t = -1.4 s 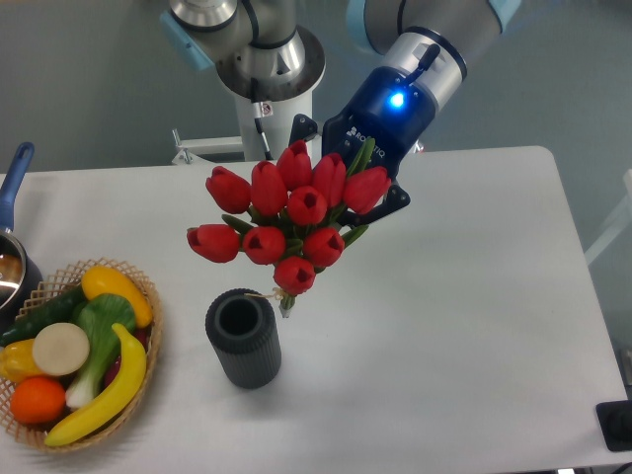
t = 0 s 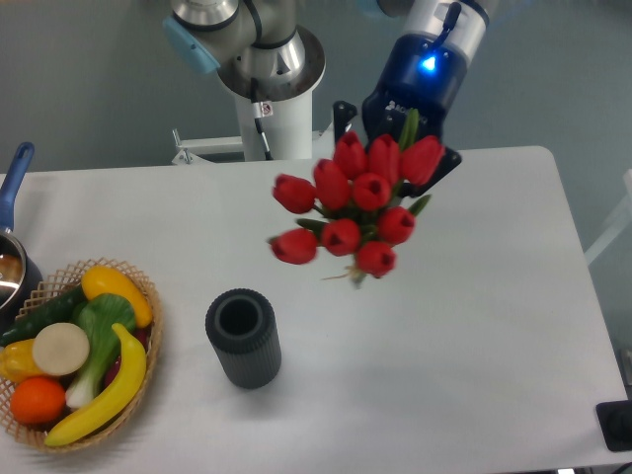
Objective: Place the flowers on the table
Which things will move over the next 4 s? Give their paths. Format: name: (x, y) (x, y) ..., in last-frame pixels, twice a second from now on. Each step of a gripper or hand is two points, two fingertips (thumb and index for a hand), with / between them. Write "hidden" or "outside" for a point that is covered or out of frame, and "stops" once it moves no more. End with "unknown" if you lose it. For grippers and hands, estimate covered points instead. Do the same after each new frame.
red tulip bouquet: (357, 204) (403, 216) (423, 233) (429, 245) (423, 262) (403, 283) (399, 291) (400, 296) (402, 300)
dark gray ribbed vase: (243, 338) (243, 338) (227, 334) (213, 346) stops
human hand: outside (230, 420)/(291, 387) (211, 373)/(269, 342) (195, 410)/(252, 381) outside outside outside outside outside
gripper: (375, 225)/(344, 212) (423, 221)/(391, 217) (444, 219)/(416, 218) (456, 221)/(431, 221) (445, 244)/(422, 241) (420, 272)/(399, 267) (430, 285)/(379, 273) (473, 281)/(418, 265) (521, 246)/(472, 213)

